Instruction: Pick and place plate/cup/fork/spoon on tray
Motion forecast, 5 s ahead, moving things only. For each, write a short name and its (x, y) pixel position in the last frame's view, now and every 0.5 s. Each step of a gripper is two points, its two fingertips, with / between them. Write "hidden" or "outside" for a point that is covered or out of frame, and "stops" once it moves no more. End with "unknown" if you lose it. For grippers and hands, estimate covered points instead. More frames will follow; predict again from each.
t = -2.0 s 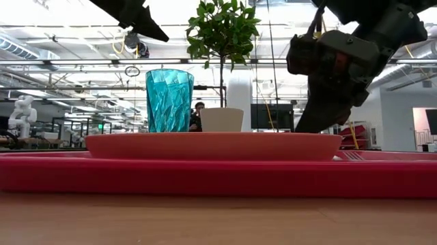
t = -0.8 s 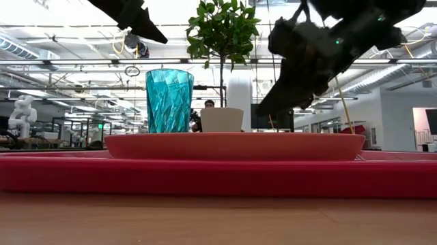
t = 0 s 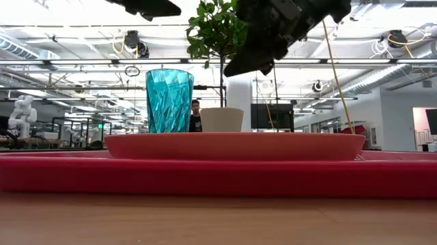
robot's left gripper: (181, 14)/(180, 13) outside outside outside outside outside outside outside outside (160, 4)/(160, 3) (160, 14)/(160, 13)
robot's right gripper: (225, 74)/(225, 74) (214, 101)/(214, 101) (239, 131)/(239, 131) (238, 144)/(238, 144) (234, 143)/(234, 143) (234, 143)/(234, 143) (228, 104)/(228, 104) (317, 101)/(317, 101) (344, 119)/(344, 119) (361, 119)/(361, 119) (386, 138)/(386, 138)

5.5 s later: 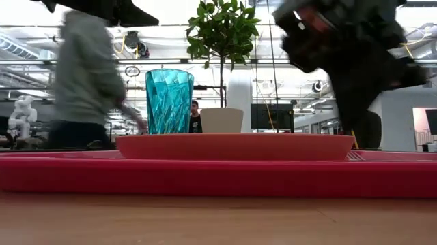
robot's right gripper: (351, 130)/(351, 130) (377, 136)/(377, 136) (388, 138)/(394, 138) (385, 138)/(400, 139) (385, 155)/(399, 155) (378, 154)/(391, 154) (368, 153)/(379, 153) (368, 153)/(379, 152) (369, 153)/(380, 152) (371, 153)/(383, 153) (374, 154)/(386, 153)

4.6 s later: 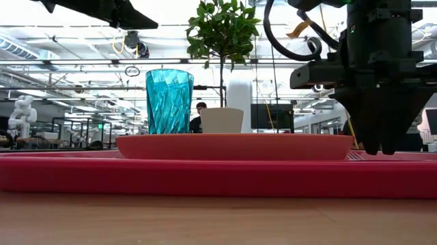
fork: (353, 156) (353, 156) (353, 156) (355, 156) (359, 156) (363, 157) stops
spoon: hidden hidden hidden hidden hidden (392, 158) (392, 158) hidden (356, 159) hidden hidden
robot's right gripper: (374, 153)/(386, 153) (373, 154)/(385, 153) (361, 153)/(373, 153) (361, 172)/(372, 172) (369, 174)/(381, 174) (379, 165)/(391, 165) (381, 164)/(393, 164) (377, 164)/(393, 164) (370, 164)/(399, 164) (381, 128)/(409, 128) outside

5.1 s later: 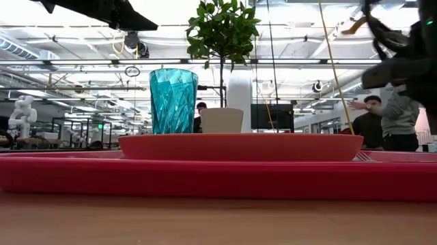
orange plate: (241, 148) (241, 148) (241, 148) (242, 148) (242, 148) (242, 148) (242, 148) (238, 148) (233, 148) stops
fork: (363, 157) (363, 157) (363, 157) (362, 157) (361, 157) (361, 157) (359, 157) (352, 156) (344, 155) (340, 155) (340, 155)

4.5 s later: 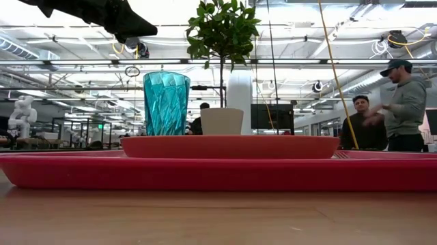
orange plate: (230, 148) (230, 148) (229, 148) (223, 148) (218, 148) stops
fork: (340, 155) (340, 155) (338, 155) (329, 154) (321, 153) stops
spoon: hidden hidden hidden (322, 156) (313, 155) stops
robot's right gripper: outside outside outside outside outside outside outside outside (395, 141)/(395, 141) (397, 159)/(397, 159) (389, 161)/(389, 161)

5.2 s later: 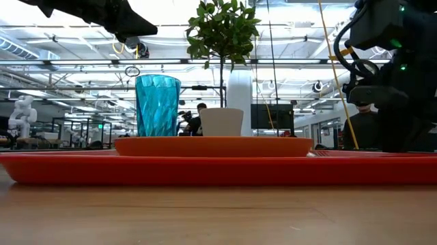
orange plate: (214, 148) (206, 148) (201, 148) stops
spoon: (311, 155) (306, 155) (302, 154) stops
robot's left gripper: (158, 32)/(157, 30) (157, 32)/(157, 31) (157, 32)/(157, 31) (157, 32)/(157, 31) (157, 32)/(157, 31) (157, 32)/(157, 31) (157, 32)/(157, 31) (156, 33)/(156, 31) (141, 17)/(139, 15) (119, 41)/(118, 39) (119, 40)/(118, 38)
robot's right gripper: (388, 161)/(388, 161) (385, 161)/(385, 161) (394, 162)/(394, 162) (392, 161)/(392, 161) (392, 161)/(392, 161) (393, 161)/(393, 161) (394, 158)/(394, 158) (366, 92)/(366, 92) outside (333, 26)/(333, 26) (305, 73)/(305, 73)

